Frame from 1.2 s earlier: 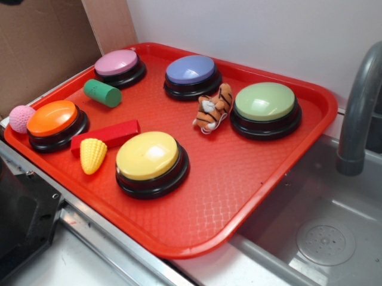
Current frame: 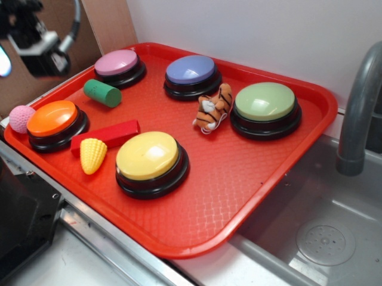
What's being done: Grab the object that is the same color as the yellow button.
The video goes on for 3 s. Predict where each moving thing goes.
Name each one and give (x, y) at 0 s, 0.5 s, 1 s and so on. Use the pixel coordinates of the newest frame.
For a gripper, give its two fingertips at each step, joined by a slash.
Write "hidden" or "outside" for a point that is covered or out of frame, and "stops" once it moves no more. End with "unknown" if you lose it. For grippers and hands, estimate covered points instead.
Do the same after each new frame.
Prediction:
yellow toy corn: (93, 155) (93, 155) (93, 155) (94, 155) (93, 151) (87, 123) (85, 65)
robot's right gripper: (8, 73)/(56, 71) (41, 129)/(90, 117) (70, 158)/(116, 144) (80, 163)/(125, 151) (90, 163)/(123, 152) (83, 129)/(118, 121) (95, 45)/(130, 42)

